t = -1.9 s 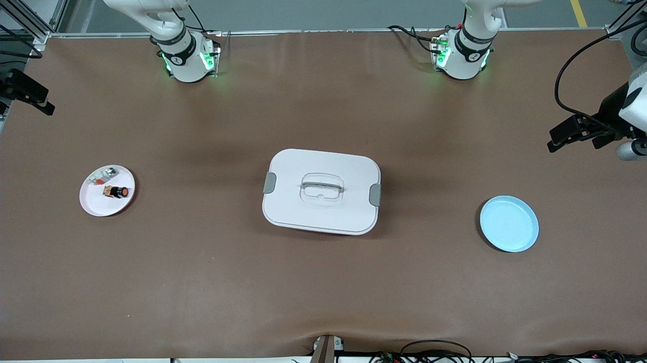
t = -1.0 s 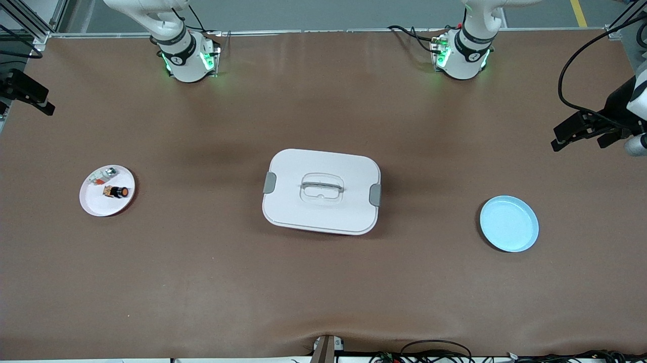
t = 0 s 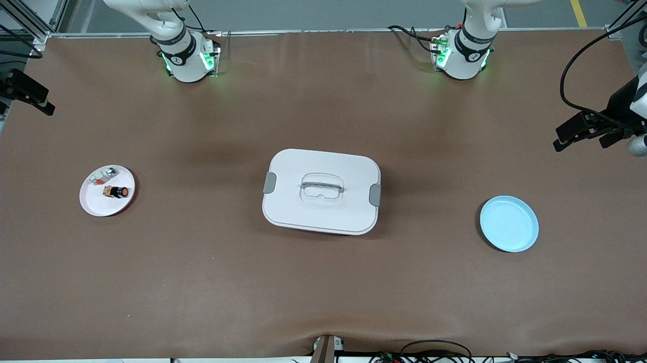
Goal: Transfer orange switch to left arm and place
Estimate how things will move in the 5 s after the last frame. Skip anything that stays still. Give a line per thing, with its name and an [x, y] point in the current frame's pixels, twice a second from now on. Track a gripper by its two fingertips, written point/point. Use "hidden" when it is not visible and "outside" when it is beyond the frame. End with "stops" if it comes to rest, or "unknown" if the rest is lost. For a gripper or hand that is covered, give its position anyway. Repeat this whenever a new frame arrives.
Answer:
robot's left gripper: [557, 148]/[599, 145] [557, 148]/[599, 145] [557, 148]/[599, 145] [557, 148]/[599, 145] [556, 146]/[598, 145] [553, 144]/[596, 144] [547, 154]/[587, 152] [538, 161]/[577, 159] [542, 164]/[584, 161] stops
robot's right gripper: [6, 110]/[51, 112] [6, 110]/[51, 112] [5, 110]/[51, 112] [7, 110]/[53, 111] [8, 110]/[53, 110] [2, 110]/[48, 112] [5, 121]/[49, 124] [32, 149]/[69, 153] [47, 168]/[79, 172] [60, 178]/[89, 180] [73, 186]/[100, 189]

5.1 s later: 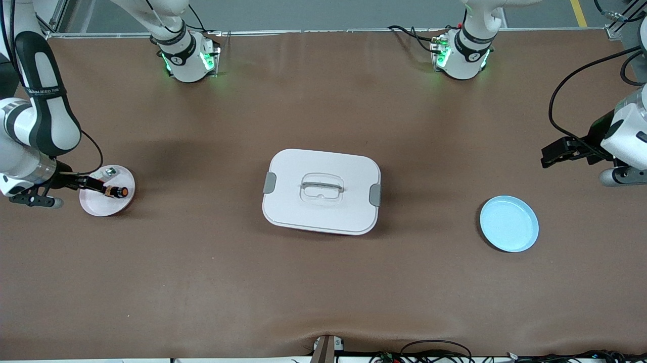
orange and black switch: [116, 192] [116, 192] [116, 192] [116, 192] [116, 192] [116, 192] [116, 192] [116, 191] [113, 188] [113, 182] [147, 175]
robot's left gripper: [544, 164]/[586, 161] [545, 164]/[587, 161] [545, 164]/[587, 161] [545, 164]/[587, 161] [545, 164]/[587, 161] [544, 164]/[586, 161] [545, 164]/[587, 161] [546, 164]/[587, 161] [539, 162]/[581, 160] [509, 149]/[541, 153] [476, 160]/[497, 168]
robot's right gripper: [76, 187]/[102, 190] [88, 190]/[114, 191] [96, 191]/[121, 191] [101, 191]/[125, 191] [102, 191]/[126, 191] [102, 190]/[126, 191] [102, 190]/[125, 191] [105, 191]/[123, 192] [96, 186]/[114, 187] [99, 177]/[118, 181] [134, 169]/[152, 178]

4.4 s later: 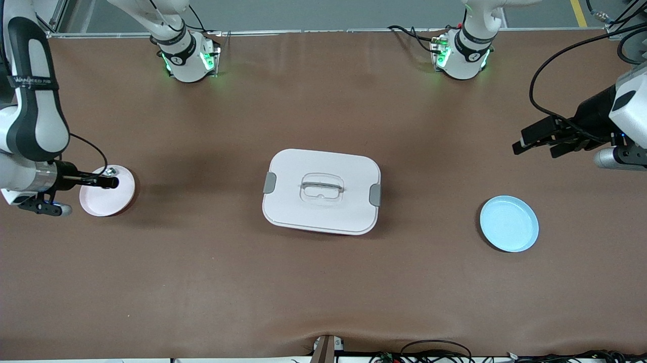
orange and black switch: [109, 183] [143, 176] [177, 169] [211, 162] [232, 169] [259, 180] [274, 178] [283, 177] [288, 177] [298, 180] [302, 183]
robot's left gripper: [513, 150]/[547, 154] [482, 157]/[504, 165] [406, 172]/[430, 183] [342, 158]/[369, 171] [304, 148]/[331, 162] [281, 156]/[307, 169] [282, 164]/[308, 175] [283, 169]/[309, 179] [283, 171]/[309, 181] [286, 176]/[298, 181] [287, 177]/[296, 181]
robot's right gripper: [96, 178]/[115, 182] [130, 170]/[148, 178] [163, 162]/[181, 173] [204, 152]/[221, 168] [231, 160]/[243, 182] [260, 170]/[267, 196] [277, 170]/[281, 197] [288, 165]/[291, 193] [293, 164]/[295, 192] [303, 163]/[305, 191] [304, 163]/[305, 192]

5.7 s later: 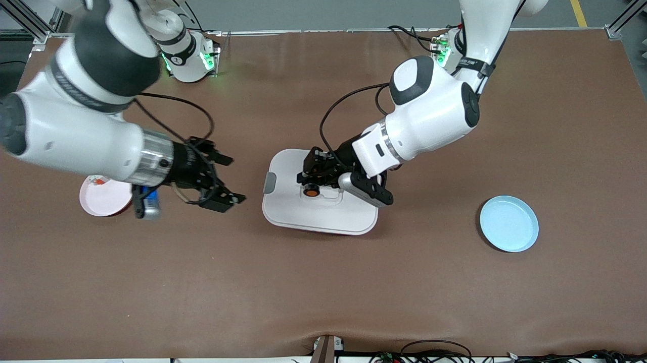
orange and black switch: [310, 186] [351, 175] [412, 157] [461, 139] [493, 141] [525, 160] [523, 182] [530, 190] [533, 195] [531, 203] [524, 210]
robot's left gripper: [298, 179]/[309, 184] [342, 170]/[354, 175] [405, 150]/[419, 154] [458, 142]/[473, 141] [487, 151]/[497, 142] [524, 172]/[528, 160] [523, 193]/[524, 181] [535, 200]/[535, 188] [534, 203]/[533, 192] [535, 210]/[534, 200] [526, 216]/[525, 206]
robot's right gripper: [232, 163]/[244, 198] [151, 160]/[176, 182] [58, 162]/[92, 169] [46, 162]/[82, 166] [53, 162]/[89, 166] [58, 159]/[94, 162] [62, 150]/[99, 153] [65, 153]/[101, 156] [62, 156]/[98, 159] [55, 157]/[92, 160] [33, 147]/[72, 151]

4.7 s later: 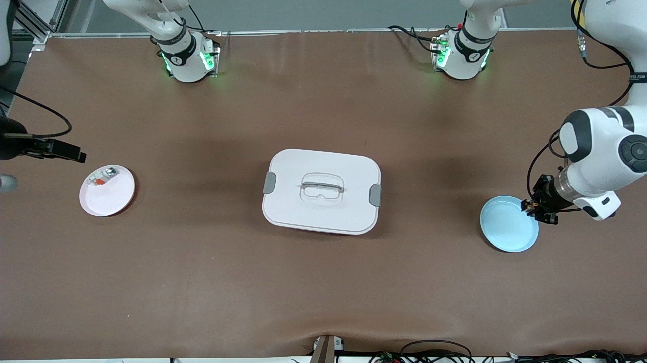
orange and black switch: [529, 208] [521, 211] [516, 215] [512, 217] stops
robot's left gripper: [530, 215]/[530, 204] [522, 218]/[522, 208] [516, 222]/[515, 212] [509, 225]/[508, 215] [506, 226]/[506, 217] [506, 226]/[506, 216] [507, 229]/[507, 213] [512, 238]/[511, 212] [510, 243]/[513, 218] [504, 240]/[518, 220] [498, 237]/[520, 224]
robot's right gripper: [46, 155]/[83, 158] [27, 143]/[68, 148] [17, 136]/[59, 140] [22, 128]/[64, 131] [15, 117]/[60, 120] [18, 108]/[62, 111] [17, 99]/[60, 103] stops

